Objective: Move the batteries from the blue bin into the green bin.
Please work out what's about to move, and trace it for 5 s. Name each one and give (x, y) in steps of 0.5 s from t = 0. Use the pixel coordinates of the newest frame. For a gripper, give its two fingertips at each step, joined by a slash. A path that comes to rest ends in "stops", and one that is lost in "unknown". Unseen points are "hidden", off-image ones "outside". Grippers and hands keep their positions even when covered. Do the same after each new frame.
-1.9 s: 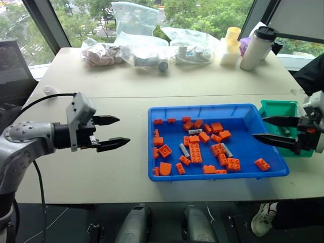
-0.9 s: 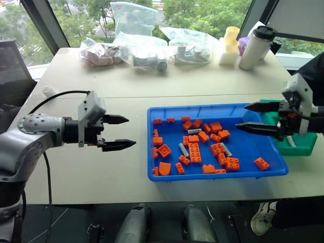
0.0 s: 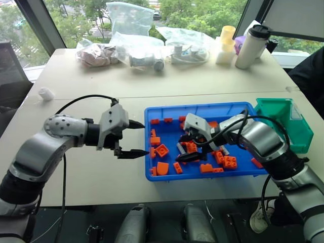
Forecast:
gray battery: (182, 150) (183, 148) (197, 135) (224, 106) (290, 111) (273, 128) hidden hidden (273, 128) (273, 128) hidden
gray battery: (192, 131) hidden hidden (193, 130) (189, 130) (189, 130) (189, 130) (189, 130) (184, 132) stops
long orange brick: (193, 152) (194, 152) (199, 153) (204, 154) (200, 152) stops
small orange brick: (182, 159) (184, 158) (190, 164) (196, 169) (193, 167) stops
small orange brick: (184, 140) (185, 142) (188, 141) (191, 140) (187, 140) (187, 140) (187, 140) (187, 140) (185, 144) stops
left gripper: (145, 127)/(149, 152) (147, 123)/(152, 149) (150, 120)/(155, 146) (157, 108)/(164, 133) (183, 93)/(192, 116) (182, 95)/(190, 119) (160, 108)/(166, 132) (146, 115)/(152, 139) (147, 112)/(153, 137) (148, 113)/(155, 136) (149, 112)/(156, 136)
right gripper: (179, 140)/(175, 160) (180, 140)/(178, 154) (184, 126)/(183, 135) (209, 95)/(206, 99) (283, 97)/(281, 99) (296, 98)/(276, 102) (233, 114)/(219, 123) (194, 124)/(184, 134) (187, 128)/(183, 134) (186, 129)/(183, 134) (187, 122)/(181, 134)

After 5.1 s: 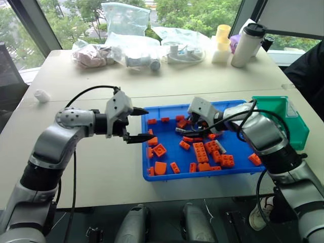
gray battery: hidden hidden (273, 128) (273, 128) (273, 128) (273, 128) (273, 128) hidden (279, 131) (273, 127) (273, 127)
gray battery: (182, 131) (183, 131) (178, 132) (176, 132) (178, 126) (179, 123) (176, 125) (191, 106) (267, 95) (273, 116) (276, 121)
left gripper: (149, 112)/(156, 136) (149, 112)/(156, 136) (151, 112)/(158, 135) (150, 111)/(158, 134) (150, 111)/(158, 134) (149, 111)/(157, 134) (149, 111)/(157, 134) (154, 109)/(163, 132) (179, 92)/(187, 115) (181, 98)/(188, 122) (171, 113)/(174, 138)
right gripper: (187, 120)/(180, 134) (184, 123)/(179, 137) (180, 127)/(178, 131) (178, 127)/(177, 132) (175, 123)/(171, 138) (176, 114)/(170, 128) (173, 120)/(171, 126) (189, 104)/(187, 108) (270, 88)/(262, 94) (290, 94)/(268, 105) (248, 124)/(232, 140)

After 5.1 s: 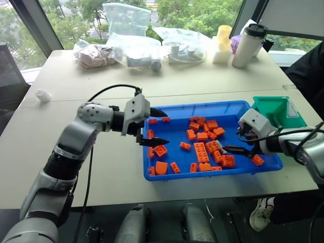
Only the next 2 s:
gray battery: (221, 147) (224, 143) (231, 131) (289, 103) (287, 124)
left gripper: (168, 116)/(170, 142) (168, 117)/(171, 143) (171, 114)/(174, 139) (186, 90)/(193, 115) (181, 89)/(189, 112)
right gripper: (237, 132)/(222, 148) (231, 136)/(220, 151) (233, 128)/(229, 134) (288, 103)/(285, 106) (301, 104)/(284, 109)

